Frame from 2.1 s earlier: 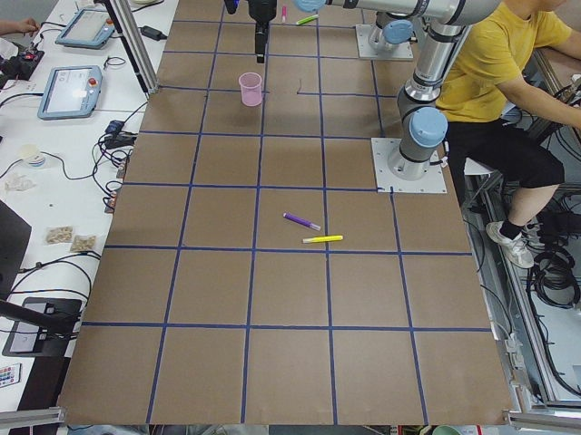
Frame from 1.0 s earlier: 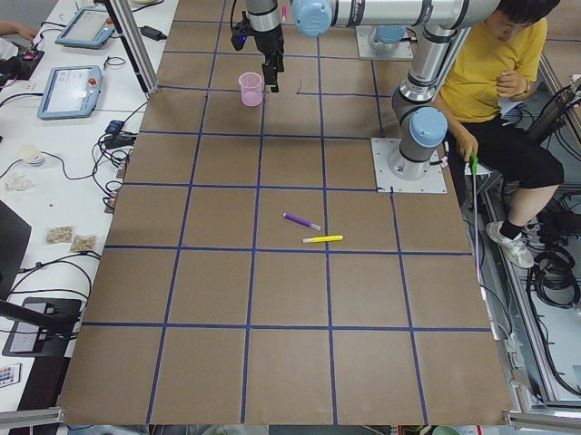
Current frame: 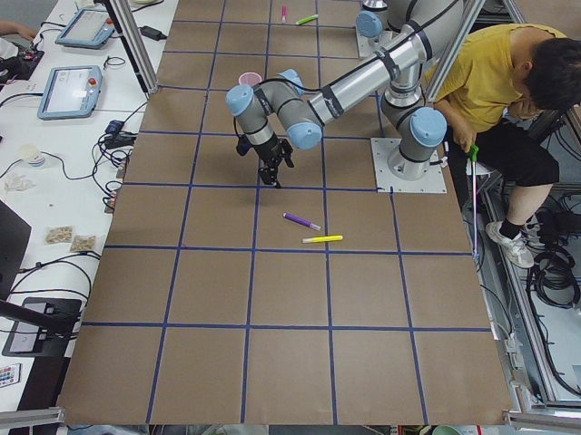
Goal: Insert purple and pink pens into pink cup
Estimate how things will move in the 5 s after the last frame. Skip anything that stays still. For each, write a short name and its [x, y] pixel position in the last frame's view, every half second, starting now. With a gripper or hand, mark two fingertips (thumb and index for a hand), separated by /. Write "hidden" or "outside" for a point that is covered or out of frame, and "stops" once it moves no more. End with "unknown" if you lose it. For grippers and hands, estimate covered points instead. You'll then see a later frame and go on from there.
purple pen: [301, 221] [301, 221] [301, 221] [301, 221] [301, 221] [297, 219] [293, 217] [290, 209] [288, 195] [287, 181] [286, 171]
hand of person in yellow on the left: [474, 145]/[468, 153] [484, 147]/[477, 155] [494, 149]/[487, 156] [504, 150]/[497, 158] [509, 159]/[502, 167] [512, 165]/[505, 174] [515, 170]/[507, 181] [521, 172]/[515, 186] [525, 174]/[522, 189] [526, 171]/[525, 187] [525, 164]/[528, 182]
hand of person in yellow on the right: [514, 105]/[508, 110] [504, 126]/[499, 132] [494, 147]/[490, 155] [484, 168]/[481, 177] [487, 169]/[484, 178] [492, 172]/[489, 181] [496, 176]/[493, 184] [499, 180]/[500, 191] [498, 181]/[502, 194] stops
robot's left gripper: [280, 187]/[292, 168] [276, 211]/[288, 192] [280, 221]/[293, 202] [283, 223]/[295, 204] [286, 225]/[296, 208] [289, 221]/[293, 214] [283, 216]/[285, 212] [277, 205]/[279, 202] [275, 192]/[277, 188] [272, 174]/[275, 170] [270, 159]/[272, 155]
robot's right gripper: outside outside outside [287, 7]/[272, 7] [287, 11]/[275, 11] [284, 13]/[279, 13] [283, 12]/[280, 12] outside outside outside [260, 11]/[256, 10]

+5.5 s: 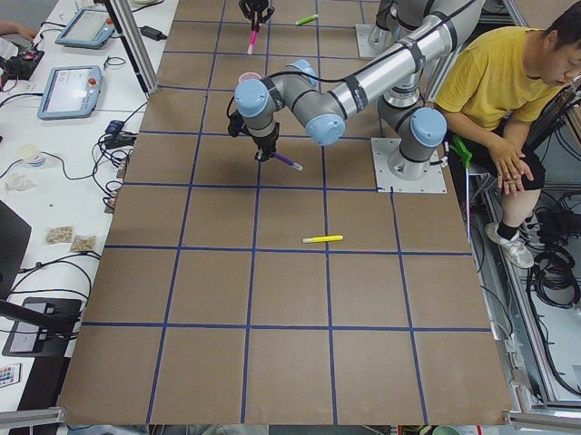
purple pen: [285, 160] [283, 156] [280, 151] [279, 145] [272, 122] [262, 92] [253, 69] [248, 68] [244, 66] [247, 75] [249, 83]
pink pen: [252, 41] [252, 53] [251, 66] [252, 79] [252, 84] stops
hand of person in yellow on the left: [525, 157]/[531, 178] [519, 168]/[520, 185] [513, 179]/[508, 192] [511, 181]/[511, 193] [503, 183]/[505, 196] [491, 188]/[495, 200] [482, 191]/[486, 204] stops
hand of person in yellow on the right: [500, 181]/[506, 194] [499, 175]/[504, 189] [499, 168]/[503, 185] [498, 168]/[500, 183] [495, 173]/[494, 186] [492, 180]/[488, 191] [490, 185]/[484, 194] [491, 184]/[485, 193] stops
robot's left gripper: [271, 156]/[273, 152] [270, 155]/[271, 151] [266, 149]/[268, 144] [265, 142]/[266, 137] [261, 128]/[263, 123] [253, 92]/[255, 87] [237, 58]/[239, 54] [229, 51]/[230, 46] [227, 58]/[228, 54] [234, 66]/[235, 62] [237, 73]/[238, 69]
robot's right gripper: [257, 35]/[253, 34] [253, 53]/[249, 52] [254, 60]/[250, 60] [256, 67]/[252, 66] [255, 48]/[240, 44] [256, 9]/[242, 4] outside outside outside outside outside

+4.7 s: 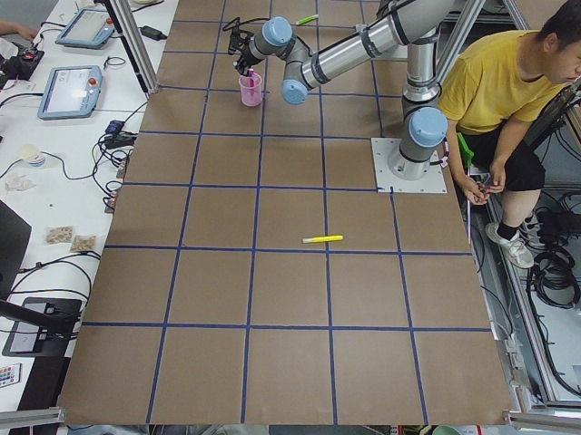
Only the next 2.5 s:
hand of person in yellow on the right: [489, 183]/[483, 189] [490, 183]/[484, 189] [490, 183]/[486, 189] [493, 182]/[489, 190] [496, 182]/[492, 190] [498, 181]/[495, 190]
robot's left gripper: [237, 69]/[238, 65] [237, 74]/[238, 69] [234, 78]/[237, 60] [234, 60]/[235, 37] [266, 66]/[268, 48] [266, 69]/[266, 51]

